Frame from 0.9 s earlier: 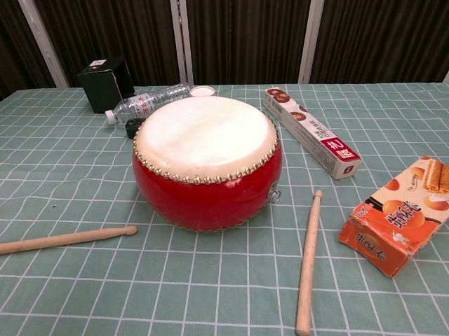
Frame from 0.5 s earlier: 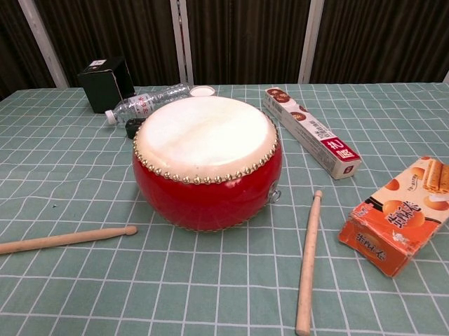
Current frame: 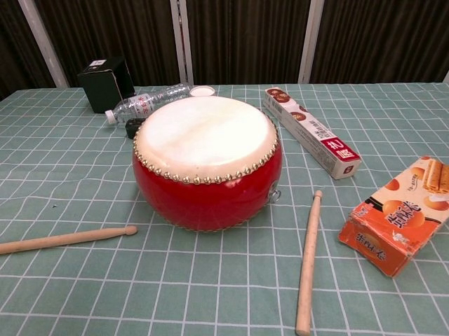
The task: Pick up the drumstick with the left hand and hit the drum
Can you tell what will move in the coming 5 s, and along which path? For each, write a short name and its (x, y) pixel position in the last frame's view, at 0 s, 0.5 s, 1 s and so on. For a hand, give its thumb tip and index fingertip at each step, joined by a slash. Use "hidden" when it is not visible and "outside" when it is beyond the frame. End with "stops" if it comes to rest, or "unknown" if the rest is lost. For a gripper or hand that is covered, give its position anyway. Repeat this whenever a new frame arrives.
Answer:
wooden drumstick: (65, 239) (65, 239) (65, 239) (65, 239) (65, 239) (65, 237) (69, 234) (67, 205) (61, 144) (84, 76) (118, 21)
left black robot hand: outside outside (6, 234)/(20, 209) (24, 245)/(34, 225) (34, 252)/(41, 236) (28, 250)/(29, 237) (31, 244)/(32, 232) (23, 207)/(25, 194) (7, 146)/(8, 131) (36, 92)/(34, 75) (84, 42)/(78, 23)

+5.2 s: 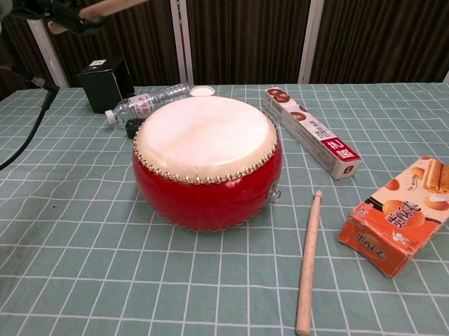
wooden drumstick: (131, 0) (131, 50) (138, 22) (136, 64) (123, 58) (102, 48) (57, 133) (49, 197) (72, 234) (79, 228) (79, 228)
left black robot hand: (102, 22)/(94, 2) (100, 62)/(99, 41) (102, 37)/(98, 14) (104, 69)/(106, 50) (89, 68)/(89, 49) (67, 66)/(64, 47) (20, 141)/(21, 127) (16, 199)/(18, 187) (11, 235)/(44, 189) (1, 221)/(47, 140) outside

